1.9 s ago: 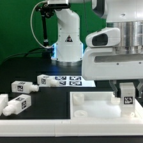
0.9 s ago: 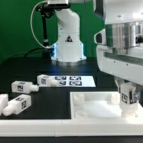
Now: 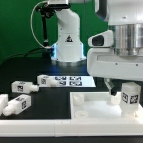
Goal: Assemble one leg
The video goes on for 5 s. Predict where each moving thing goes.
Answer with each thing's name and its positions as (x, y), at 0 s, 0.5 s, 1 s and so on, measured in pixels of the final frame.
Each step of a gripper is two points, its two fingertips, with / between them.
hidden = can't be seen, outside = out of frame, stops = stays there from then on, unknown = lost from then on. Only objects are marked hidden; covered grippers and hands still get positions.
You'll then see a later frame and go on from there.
gripper: (116, 95)/outside (123, 96)/outside (126, 96)/(140, 96) (123, 96)/(133, 98) (123, 95)/(134, 99) (118, 95)/outside (117, 97)/outside (124, 96)/(137, 96) (123, 95)/(133, 98) (124, 94)/(129, 98) (116, 94)/(140, 99)

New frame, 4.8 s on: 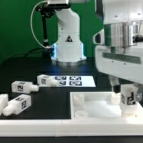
gripper: (120, 93)/(134, 99) (115, 95)/(141, 98) (120, 96)/(142, 96) (126, 95)/(137, 97) (130, 95)/(134, 99) (126, 94)/(138, 101) (126, 93)/(138, 101) (122, 94)/(141, 101) (120, 96)/outside (119, 97)/outside (126, 97)/(139, 99)

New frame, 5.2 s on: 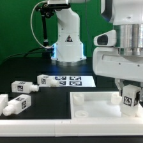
gripper: (127, 97)/(138, 100) (130, 97)/(135, 101) (120, 98)/(142, 101) (115, 99)/outside (120, 100)/(138, 100) (122, 99)/(133, 101) (127, 97)/(129, 101) (121, 97)/(137, 103) (116, 98)/outside (119, 100)/outside (125, 100)/(137, 101)

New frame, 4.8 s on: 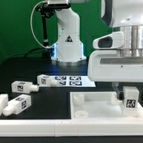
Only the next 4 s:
white table leg with tags: (130, 103) (128, 103) (129, 103) (129, 103) (130, 103) (130, 103) (128, 102) (119, 101) (108, 100)
white square tabletop: (107, 109) (107, 109) (107, 109) (107, 109) (107, 109) (107, 109) (106, 108) (100, 106) (90, 103)
gripper: (124, 100)/(140, 101) (125, 99)/(135, 101) (128, 99)/(134, 102) (118, 99)/(142, 102) (118, 98)/outside (119, 98)/outside (123, 97)/(136, 98) (109, 94)/(119, 98) (105, 93)/(114, 97)

